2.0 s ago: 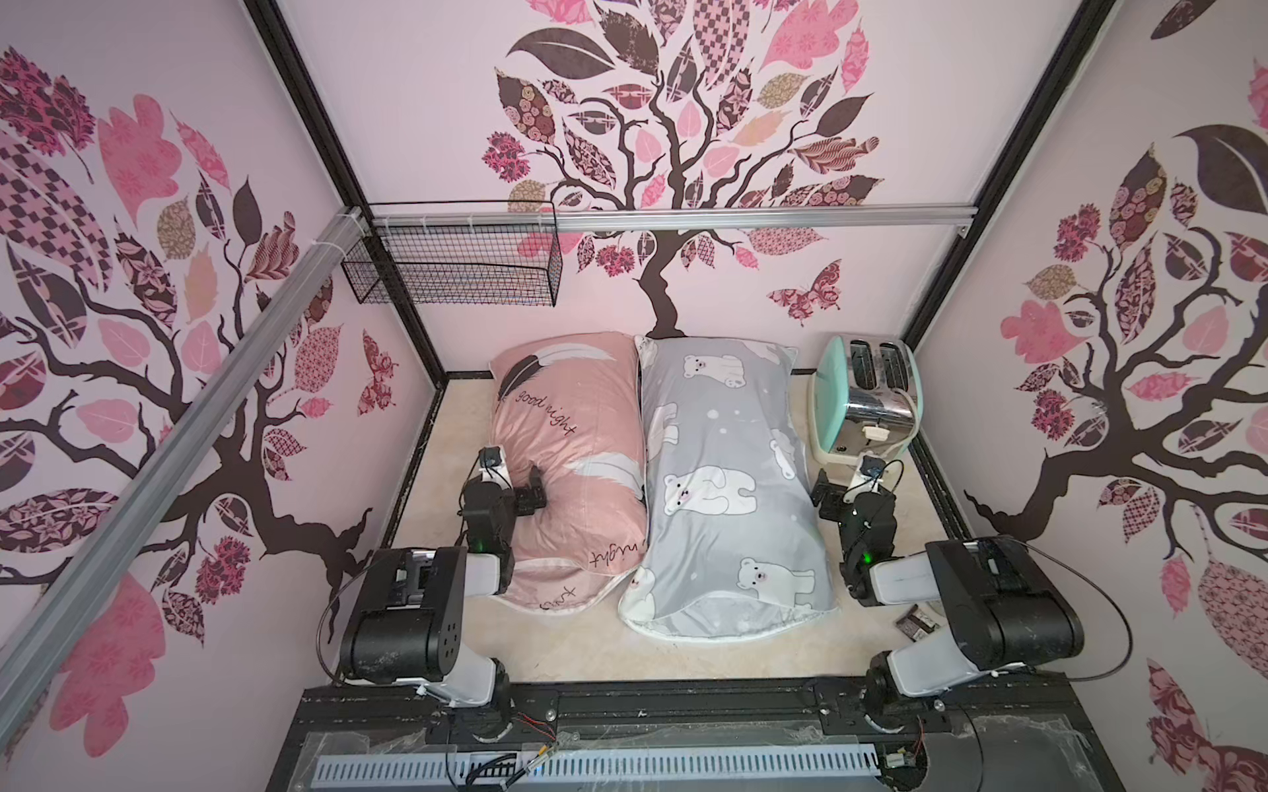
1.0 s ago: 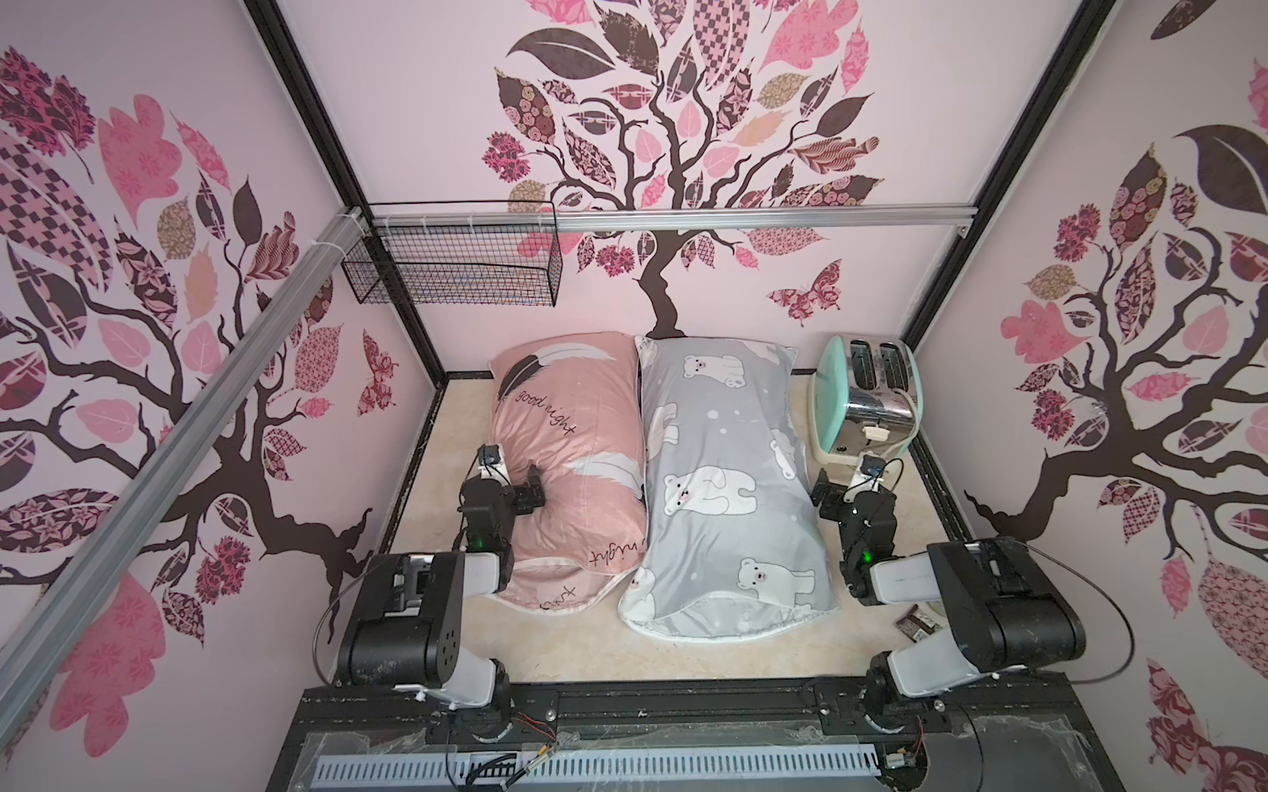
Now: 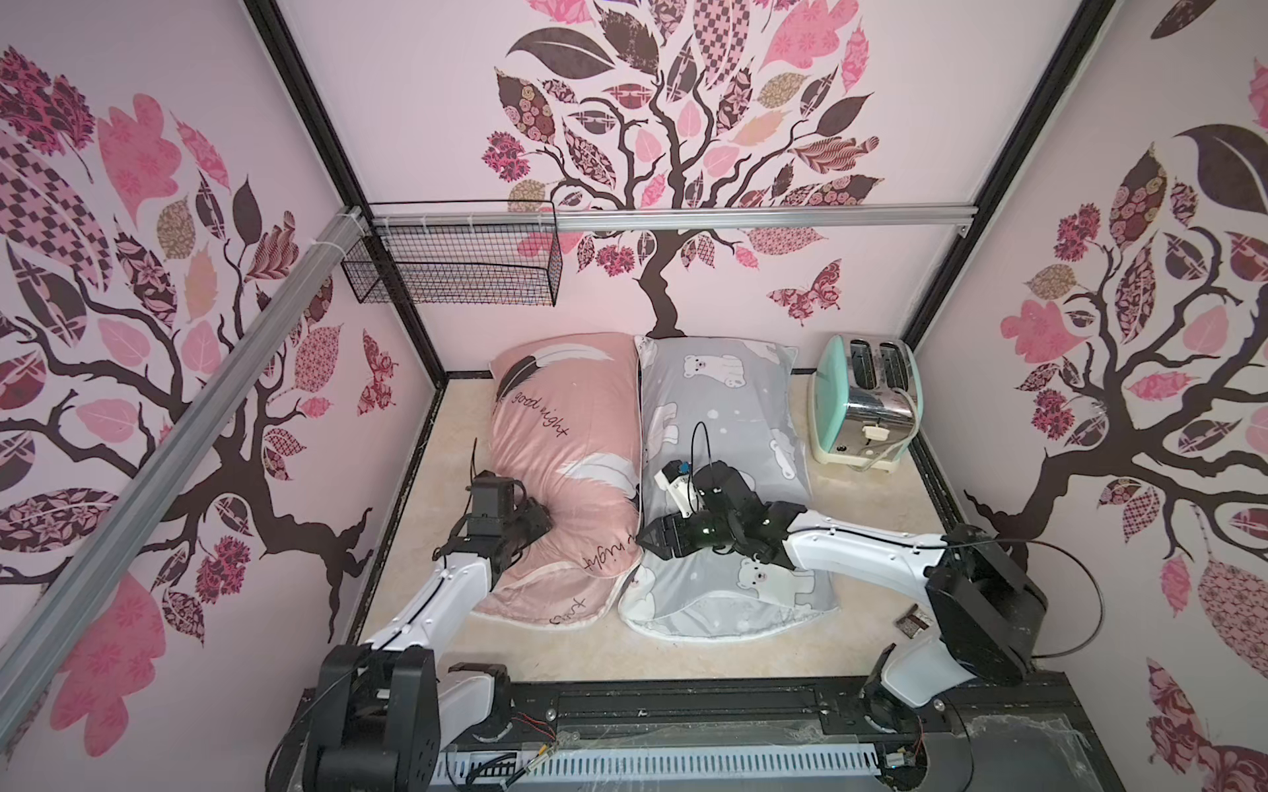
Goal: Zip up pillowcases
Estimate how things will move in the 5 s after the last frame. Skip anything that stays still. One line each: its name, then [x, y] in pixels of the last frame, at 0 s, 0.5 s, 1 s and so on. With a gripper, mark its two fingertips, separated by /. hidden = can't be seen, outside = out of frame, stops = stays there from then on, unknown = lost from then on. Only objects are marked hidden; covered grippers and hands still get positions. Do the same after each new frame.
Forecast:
grey polar bear pillow: [723, 495] [753, 487] stops
robot's left gripper: [524, 525]/[545, 510] [523, 515]/[544, 501] [526, 514]/[545, 501] [521, 519]/[552, 499] [566, 553]/[586, 544] [627, 572]/[637, 567] [629, 576]/[639, 570] [630, 584]/[642, 576] [631, 585]/[639, 579] stops
robot's right gripper: [636, 538]/[656, 527] [683, 541]/[702, 535] [622, 561]/[637, 553] [628, 558]/[628, 558] [643, 570]/[643, 570] stops

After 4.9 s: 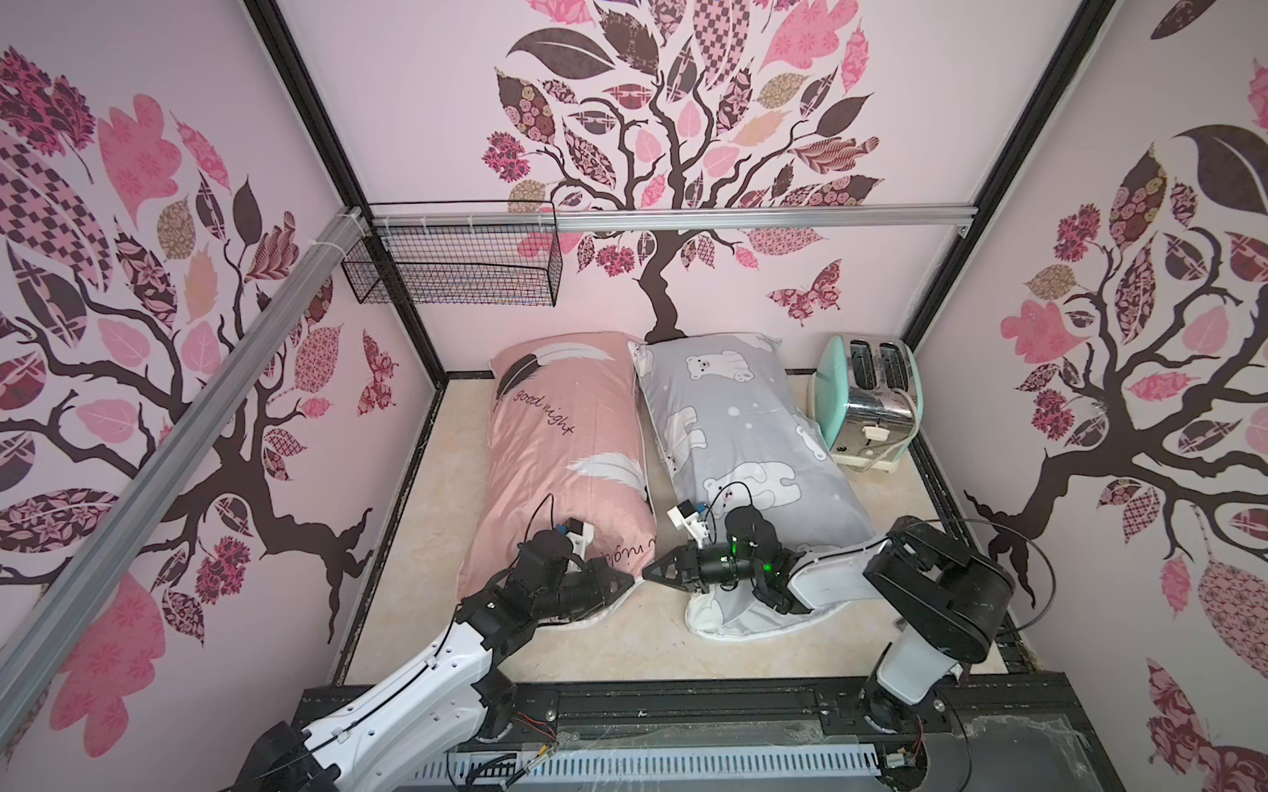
pink pillow with lettering: [565, 479] [567, 475] [581, 464] [595, 454] [597, 459] [600, 467] [577, 471] [574, 466] [565, 460] [557, 455] [555, 455]
grey polar bear pillow: [755, 489] [755, 489] [755, 489] [755, 489] [755, 489] [755, 489] [722, 487] [716, 487] [708, 480] [701, 474] [699, 473]
robot's left gripper: [631, 583]/[632, 583] [624, 582]/[624, 581] [606, 592]/[606, 592] [591, 612]/[592, 612] [576, 594]/[598, 586] [626, 524]/[653, 522] [541, 512]/[574, 506] [656, 499]/[687, 500] [633, 482]/[659, 478] [627, 481]/[651, 476] [624, 479]/[648, 475]
robot's right gripper: [644, 573]/[644, 573] [663, 535]/[664, 535] [688, 484]/[688, 483] [709, 421]/[710, 421] [707, 462]/[720, 459] [795, 482]/[844, 490] [733, 512]/[772, 512] [765, 510]/[808, 511] [769, 538]/[809, 545] [750, 540]/[773, 544] [757, 545]/[765, 547]

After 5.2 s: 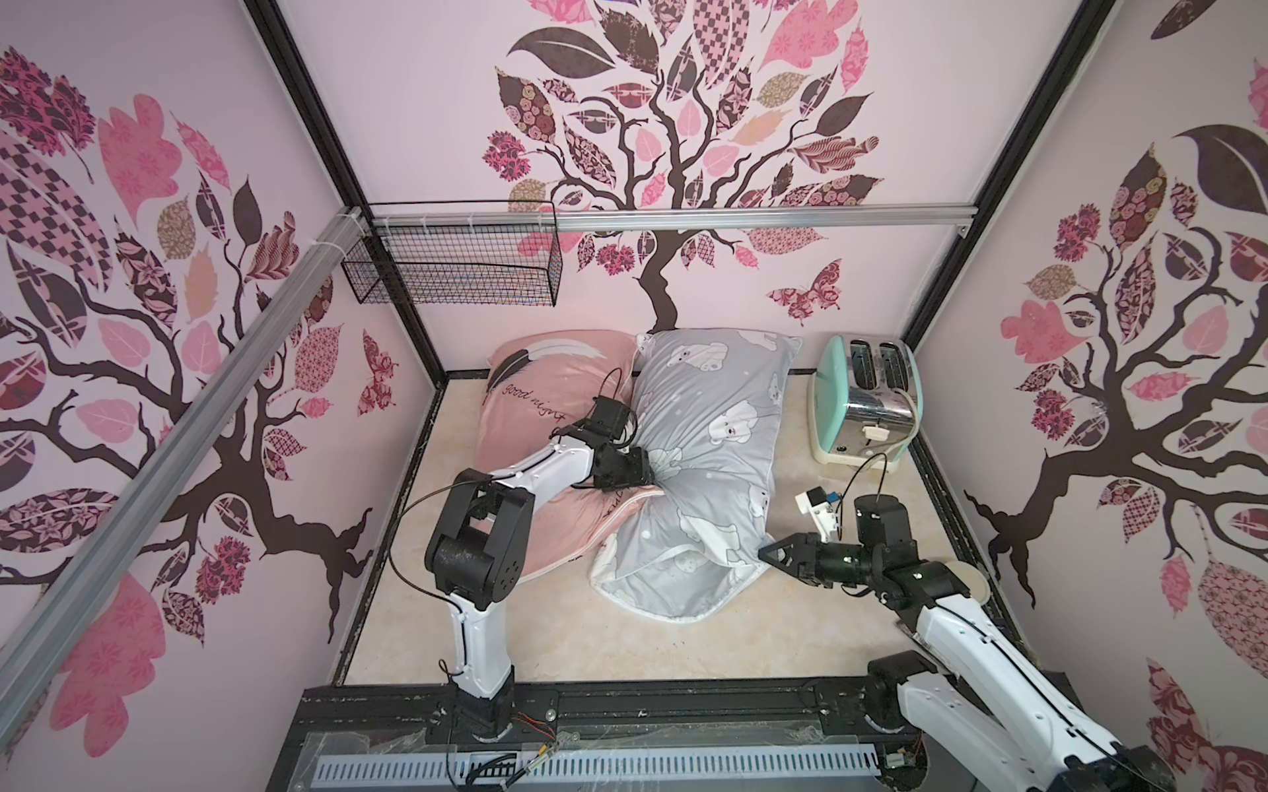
pink pillow with lettering: [555, 455] [543, 459] [535, 467] stops
robot's left gripper: [624, 479]/[647, 474] [601, 470]/[636, 464] [649, 531]/[674, 529] [727, 556]/[739, 550] [725, 563]/[733, 557] [728, 564]/[735, 557] [726, 569]/[733, 560] [728, 567]/[733, 560] [728, 566]/[731, 564] [728, 566]/[729, 566] [722, 572]/[722, 572]
robot's right gripper: [758, 553]/[763, 555] [764, 552]/[765, 552] [742, 558]/[743, 557] [732, 561]/[733, 561] [733, 557]/[734, 557] [734, 558]/[735, 558] [735, 555]/[735, 556] [732, 552]/[732, 552] [732, 553]/[732, 553] [733, 555]/[734, 556] [752, 544]/[753, 545]

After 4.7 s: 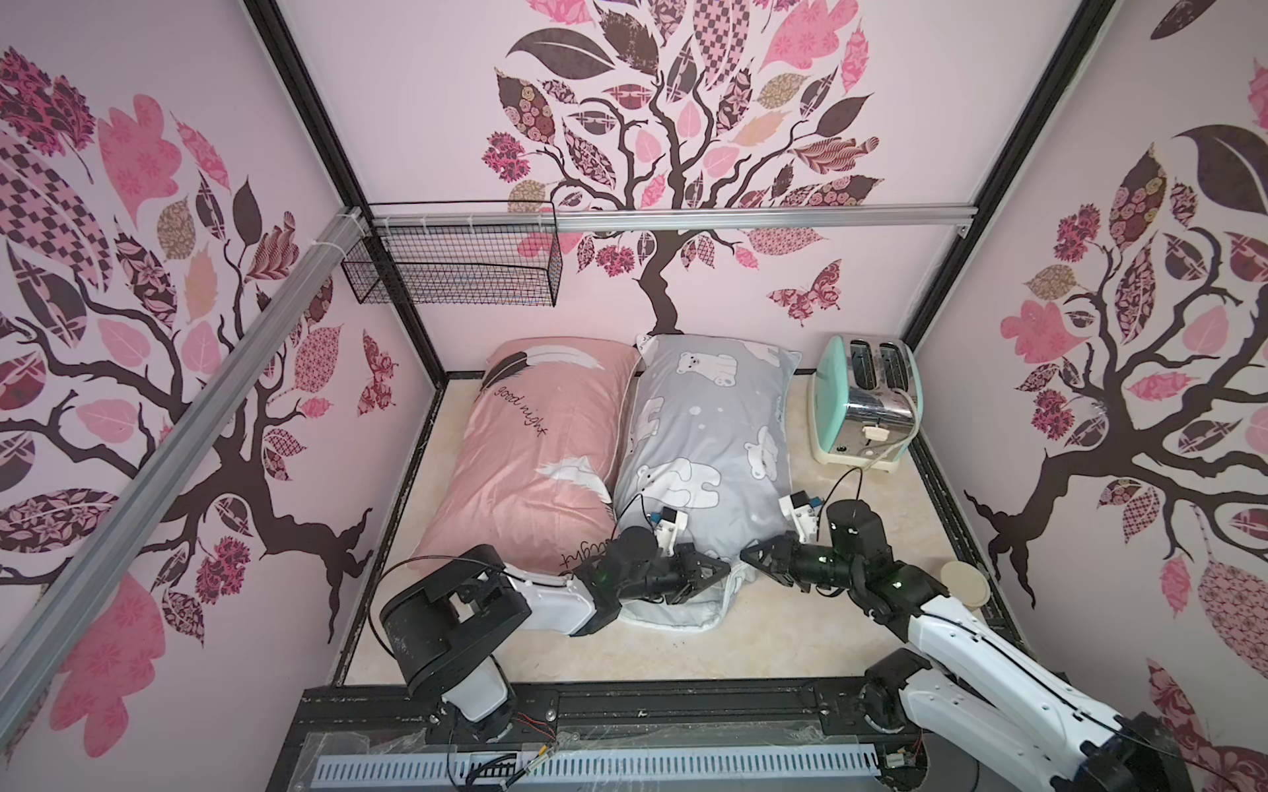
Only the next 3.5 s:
robot's left gripper: [727, 569]/[728, 569] [703, 572]/[704, 571] [649, 594]/[649, 594] [601, 608]/[602, 608] [561, 502]/[616, 501] [451, 494]/[503, 481] [469, 473]/[517, 463] [469, 469]/[517, 458]
robot's right gripper: [740, 553]/[740, 554] [773, 536]/[773, 536] [792, 526]/[792, 526] [800, 525]/[801, 526] [800, 484]/[849, 491] [807, 496]/[856, 497] [828, 467]/[877, 475] [822, 467]/[870, 474]

